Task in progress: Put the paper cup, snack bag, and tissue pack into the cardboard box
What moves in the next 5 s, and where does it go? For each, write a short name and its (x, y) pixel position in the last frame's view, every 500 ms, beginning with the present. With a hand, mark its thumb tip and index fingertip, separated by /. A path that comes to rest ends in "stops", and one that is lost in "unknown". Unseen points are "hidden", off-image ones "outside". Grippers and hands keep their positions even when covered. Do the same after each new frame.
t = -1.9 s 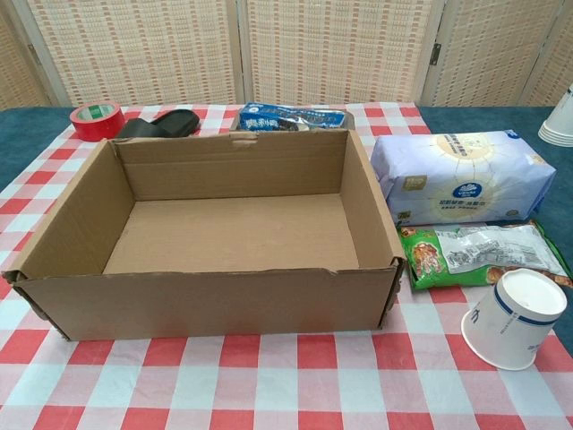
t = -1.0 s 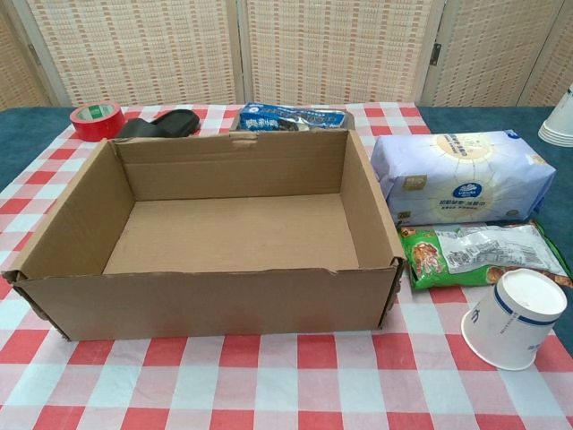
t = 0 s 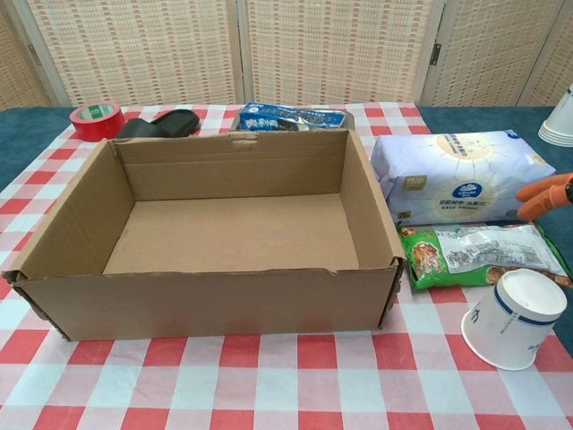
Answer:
white paper cup: (512, 319) (512, 319) (512, 319) (512, 319) (517, 321) (528, 310) (544, 278) (533, 133) (369, 81) (305, 165) (265, 216)
right robot hand: (571, 318)/(518, 215) (547, 337)/(483, 244) (525, 354)/(462, 272) (517, 350)/(481, 293) (517, 350)/(491, 297) (514, 332)/(507, 291) (523, 294)/(532, 262) (511, 154)/(526, 115) (337, 99)/(341, 62) (312, 152)/(275, 75) (354, 170)/(286, 65)

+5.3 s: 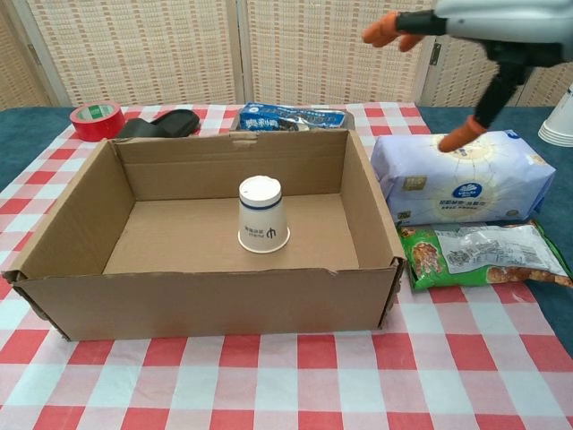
green snack bag: (484, 256) (484, 256) (484, 256) (484, 256) (484, 256) (484, 256) (488, 258) (499, 259) (508, 237) (478, 152) (388, 25)
right robot hand: (440, 148)/(364, 39) (568, 222)/(494, 133) (547, 271)/(484, 196) (527, 276)/(472, 209) (520, 284)/(467, 219) (510, 289)/(461, 226) (498, 287)/(461, 234) (493, 280)/(483, 245) (498, 252)/(510, 225) (467, 167)/(480, 137) (367, 35)/(373, 2)

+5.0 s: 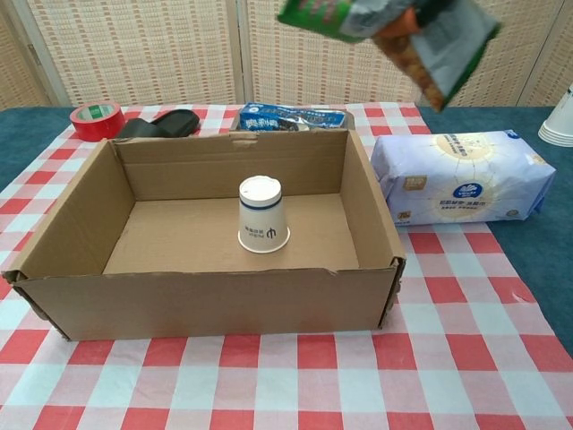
green snack bag: (397, 22) (259, 56) (272, 247) (274, 260) stops
lavender tissue pack: (461, 177) (461, 177) (461, 177) (461, 177) (461, 177) (461, 177) (461, 177) (461, 177) (462, 177) (466, 138) (473, 66)
right robot hand: (375, 32)/(381, 0) (247, 70)/(264, 24) (273, 125)/(215, 9) (372, 115)/(314, 0) (475, 111)/(419, 3) (503, 129)/(443, 27) (512, 156)/(455, 70) (495, 180)/(445, 104) (481, 195)/(441, 130) (478, 162)/(447, 98) (483, 95)/(456, 20)

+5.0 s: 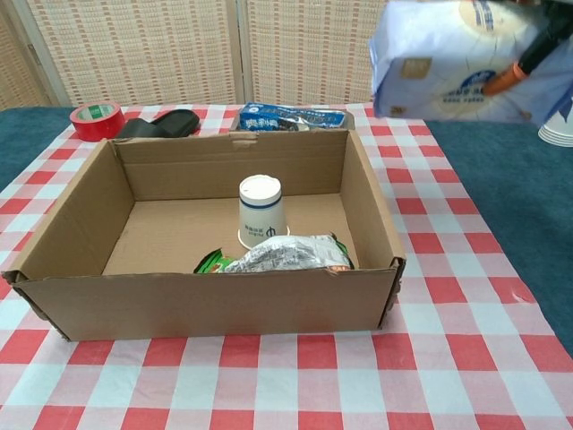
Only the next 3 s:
white paper cup: (263, 215) (263, 215) (263, 215) (261, 199) (259, 189) stops
lavender tissue pack: (474, 61) (333, 17) (256, 91) (261, 178) (266, 209) stops
right robot hand: (483, 90)/(457, 15) (353, 40)/(317, 0) (287, 125)/(247, 34) (300, 141)/(238, 20) (435, 121)/(377, 4) outside outside

